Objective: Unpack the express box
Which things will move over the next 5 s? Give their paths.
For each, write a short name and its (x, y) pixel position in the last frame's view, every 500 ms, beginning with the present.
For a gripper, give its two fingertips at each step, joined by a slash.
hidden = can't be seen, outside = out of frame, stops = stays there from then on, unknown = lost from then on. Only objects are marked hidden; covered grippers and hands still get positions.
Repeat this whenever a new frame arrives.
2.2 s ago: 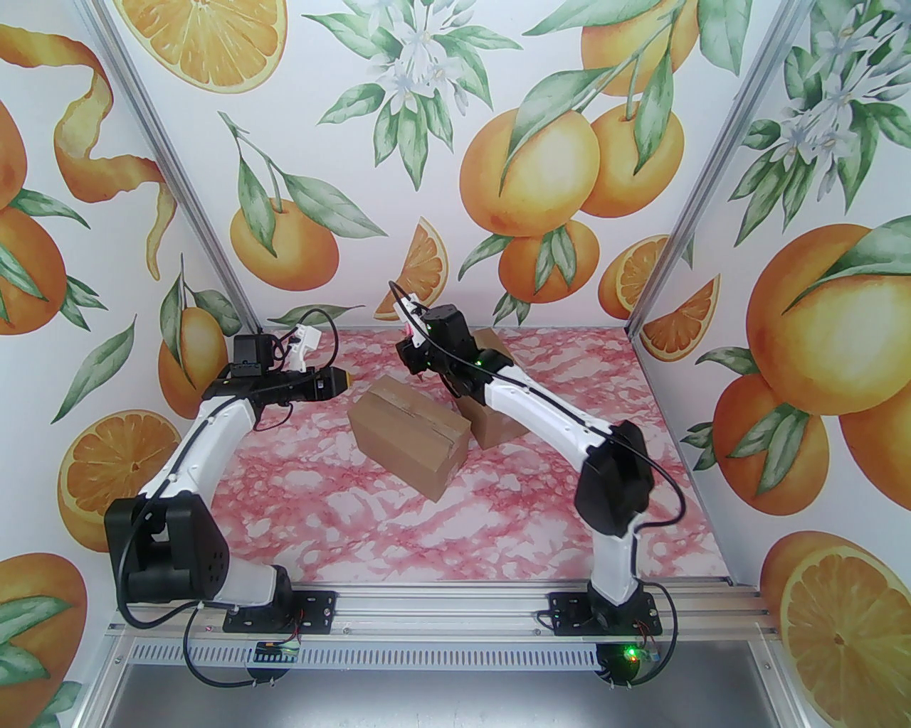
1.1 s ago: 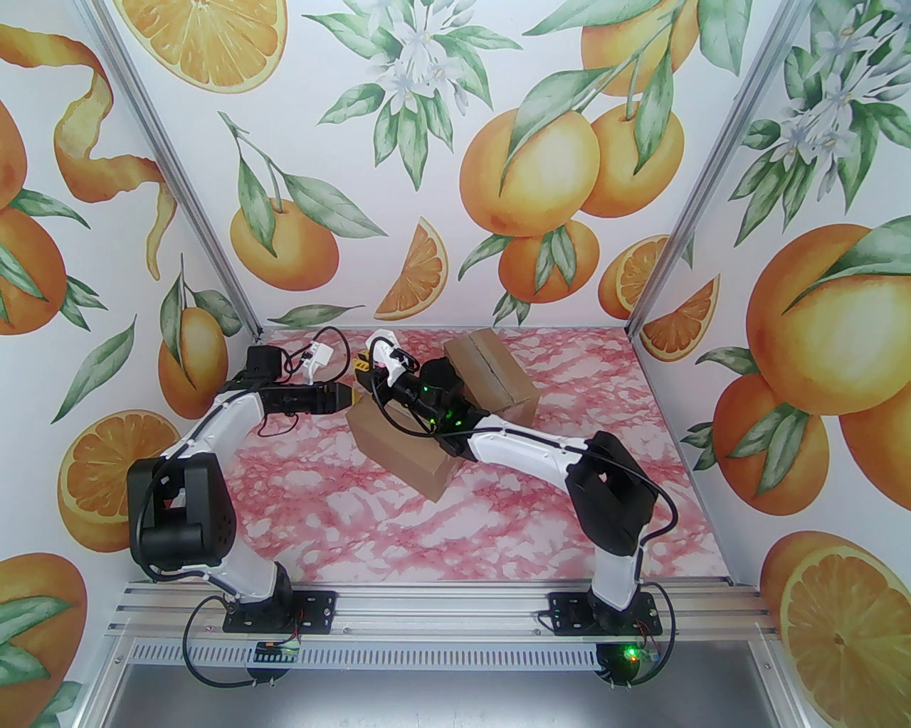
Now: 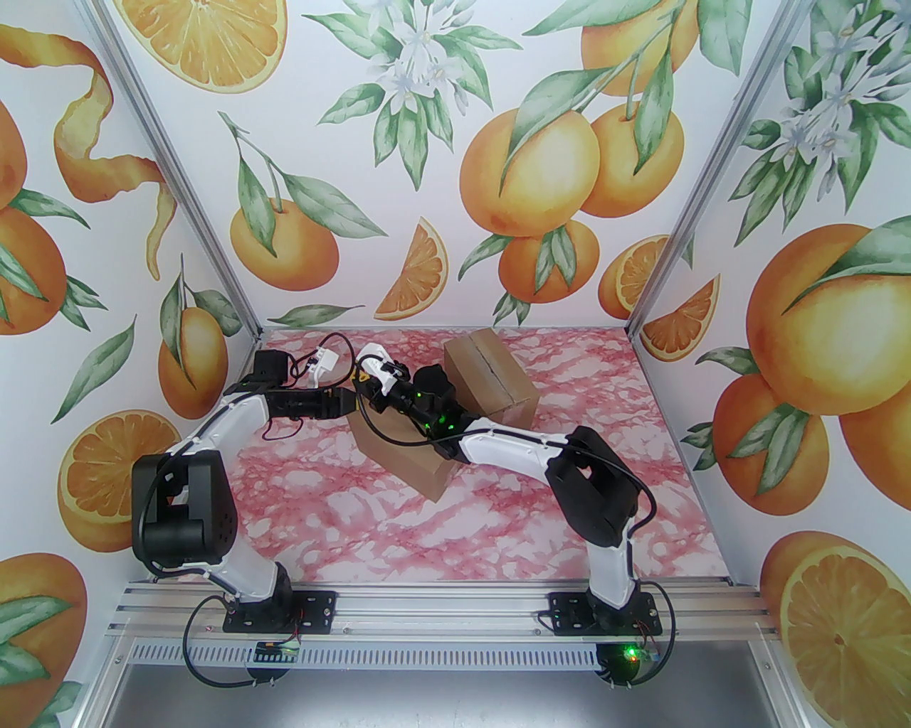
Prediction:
long taped cardboard box: (408, 437) (408, 437) (408, 437) (409, 437) (410, 438) (412, 440) (414, 441) (416, 441) (420, 444) stops
pink utility knife: (364, 382) (363, 385) (362, 387) (362, 389) (362, 393) (364, 396) (366, 398) (368, 400) (373, 402) stops
right gripper: (354, 380)/(360, 374) (353, 382)/(358, 377) (352, 385)/(357, 379) (352, 388)/(356, 383) (352, 392)/(356, 386) (352, 396)/(356, 390) (355, 398)/(359, 393) (357, 400)/(361, 394) (364, 402)/(366, 396) (368, 404)/(371, 398) (371, 403)/(375, 397)

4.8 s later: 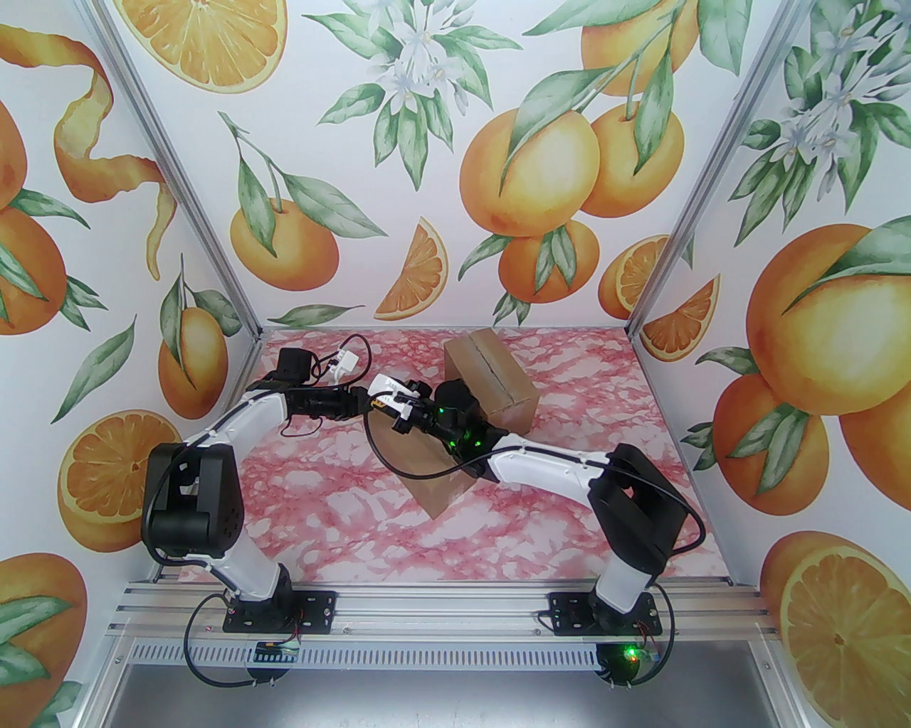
pink utility knife: (380, 402) (382, 400) (383, 397) (379, 398) (390, 398) (397, 400) (406, 405) (417, 408) (424, 409) (421, 408) (418, 406)
right gripper: (370, 404)/(374, 398) (372, 401)/(376, 395) (372, 397)/(376, 391) (367, 400)/(373, 394) (384, 392)/(390, 388) (390, 395)/(396, 391) (401, 400)/(406, 396) (411, 405)/(417, 401) (418, 407)/(424, 402) (416, 404)/(421, 400) (410, 403)/(416, 399)

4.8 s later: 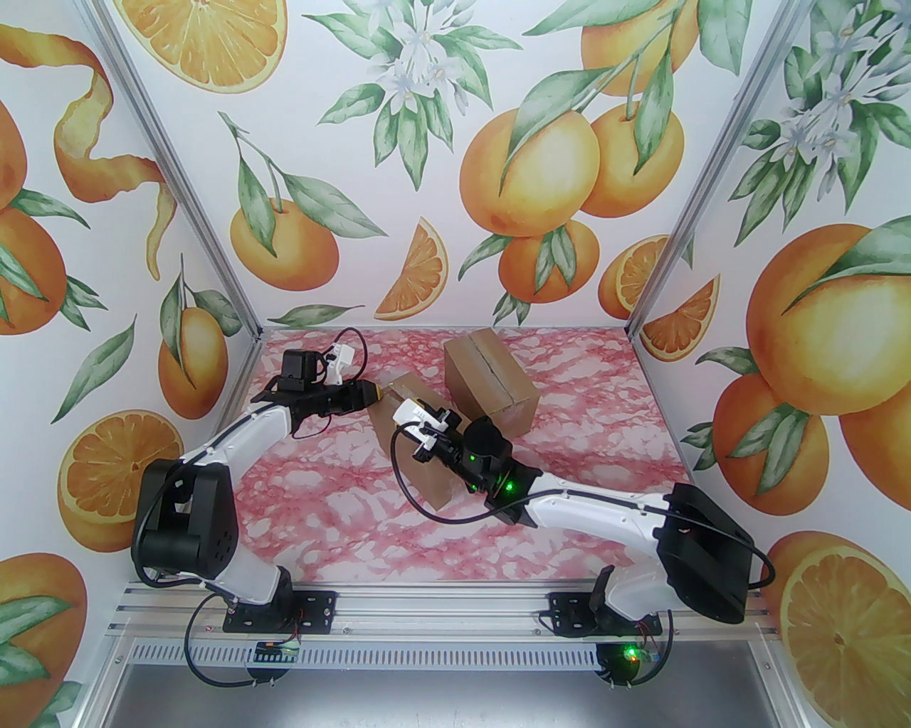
pink utility knife: (419, 407) (416, 404) (420, 406) (415, 400) (411, 393) (408, 394) (410, 393) (414, 392) (418, 395) (426, 400) (439, 403)
left gripper: (384, 395)/(383, 390) (387, 394)/(386, 388) (379, 398)/(378, 392) (388, 391)/(387, 386) (396, 385)/(396, 379) (399, 384)/(399, 378) stops
right gripper: (413, 404)/(419, 400) (404, 402)/(410, 397) (410, 408)/(414, 402) (405, 401)/(409, 395) (401, 393)/(405, 388) (398, 394)/(402, 388) (399, 394)/(402, 388) (402, 394)/(405, 389) (408, 398)/(411, 392) (417, 402)/(420, 397) (431, 406)/(433, 401)

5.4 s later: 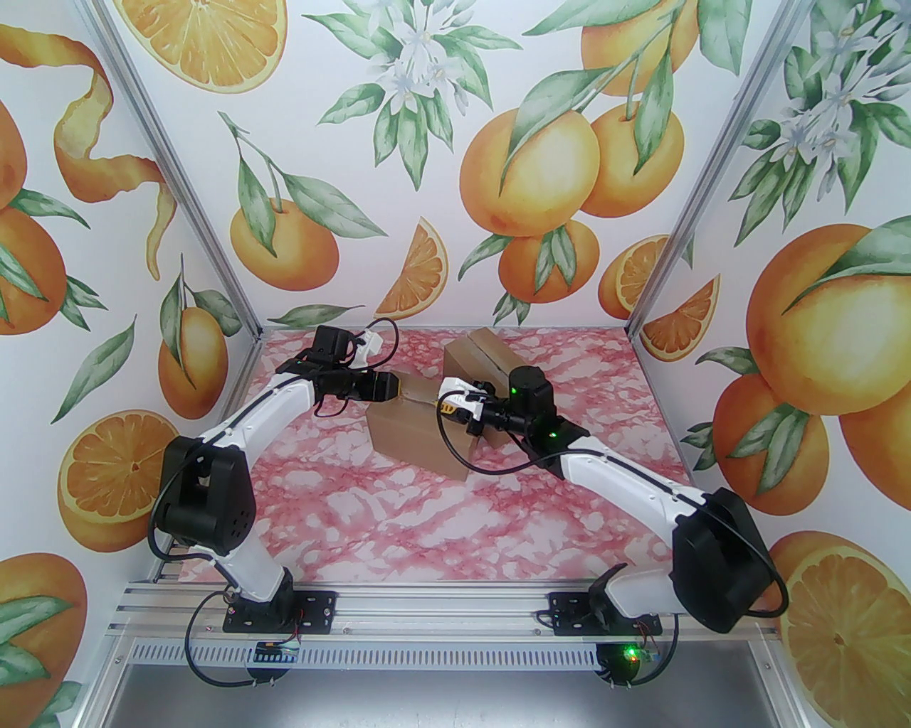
long taped cardboard box: (424, 424) (426, 424) (426, 424) (422, 423) (407, 422) (370, 424) (369, 424) (367, 424) (364, 424) (351, 428) (343, 434)
pink utility knife: (450, 405) (462, 408) (474, 411) (487, 404) (501, 384) (484, 391) (458, 387) (435, 386) (433, 394) hidden (439, 425)
left gripper: (403, 390)/(403, 384) (403, 390)/(403, 384) (404, 390)/(404, 384) (400, 392)/(400, 386) (384, 395)/(384, 389) (339, 408)/(339, 402) (364, 400)/(365, 395) (388, 393)/(390, 387) (382, 390)/(384, 385) (372, 388)/(375, 383) (366, 390)/(369, 384)
right gripper: (441, 409)/(444, 404) (453, 412)/(456, 406) (464, 415)/(467, 410) (478, 409)/(481, 403) (490, 387)/(494, 381) (470, 392)/(473, 385) (443, 387)/(447, 381) (422, 390)/(426, 384) (420, 405)/(424, 400) (412, 425)/(416, 420) (427, 426)/(432, 420)

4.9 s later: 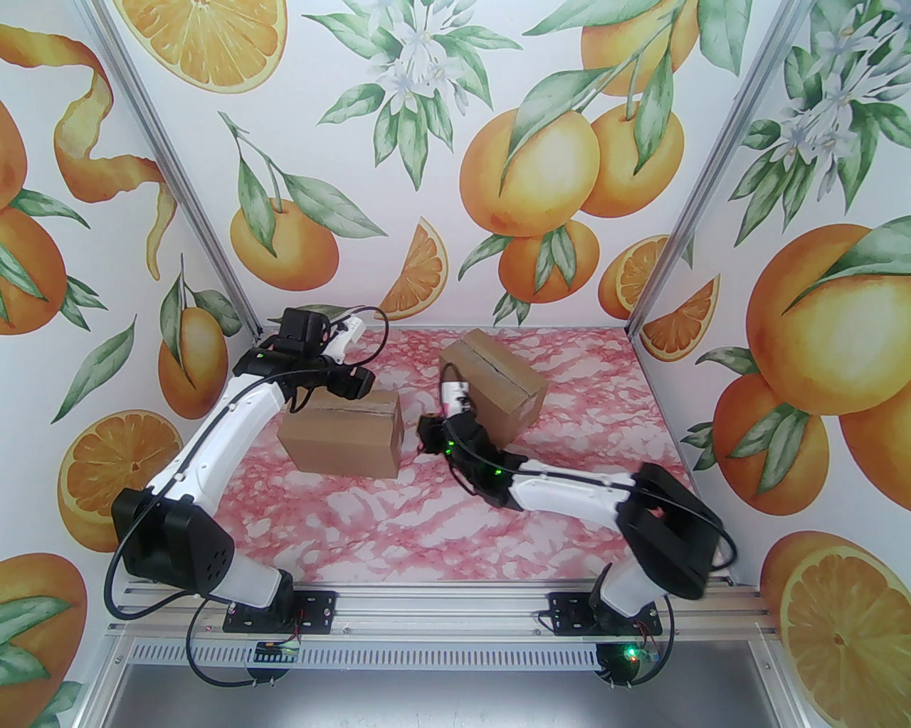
pink utility knife: (431, 429) (467, 409) (447, 421) (443, 415) (440, 414) (436, 412) (434, 411) stops
left gripper: (367, 390)/(370, 384) (362, 391)/(365, 385) (355, 388)/(357, 383) (357, 392)/(360, 387) (364, 419)/(348, 387) (371, 444)/(342, 388) (374, 461)/(362, 397) (375, 464)/(366, 402) (377, 449)/(369, 391) stops
right gripper: (420, 432)/(424, 427) (456, 402)/(462, 397) (444, 409)/(450, 406) (443, 402)/(448, 400) (440, 401)/(445, 398) (436, 400)/(442, 397) (434, 399)/(439, 396) stops

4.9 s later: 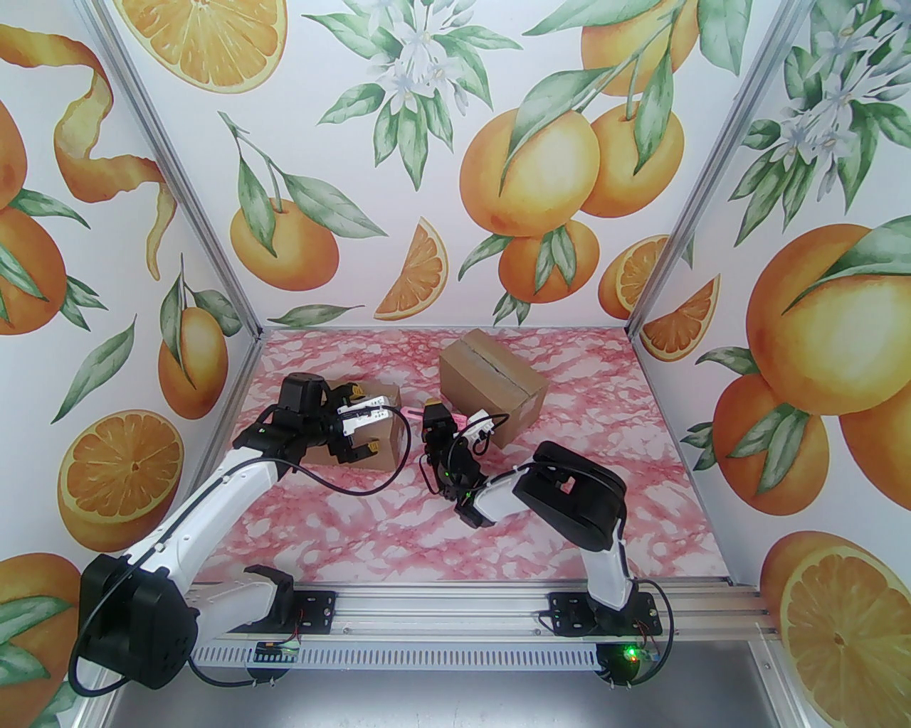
long taped cardboard box: (346, 425) (349, 419) (354, 413) (362, 408) (375, 404) (387, 400) (382, 402) (372, 400) stops
pink utility knife: (430, 417) (431, 417) (436, 416) (444, 413) (457, 406) (470, 399) (469, 403) (485, 400) (474, 396) (431, 412) hidden
left gripper: (380, 445)/(364, 390) (384, 441)/(366, 388) (387, 434)/(364, 386) (387, 429)/(360, 384) (382, 425)/(352, 381) (377, 420)/(345, 377) (390, 428)/(370, 378) (385, 426)/(366, 376) (382, 398)/(356, 357) (379, 355)/(383, 348) (369, 365)/(372, 360)
right gripper: (428, 404)/(434, 401) (430, 402)/(436, 400) (434, 402)/(439, 400) (441, 400)/(446, 397) (453, 394)/(459, 391) (466, 388)/(471, 385) (465, 391)/(471, 388) (481, 388)/(487, 385) (467, 389)/(473, 386) (416, 415)/(421, 409) (396, 428)/(400, 422)

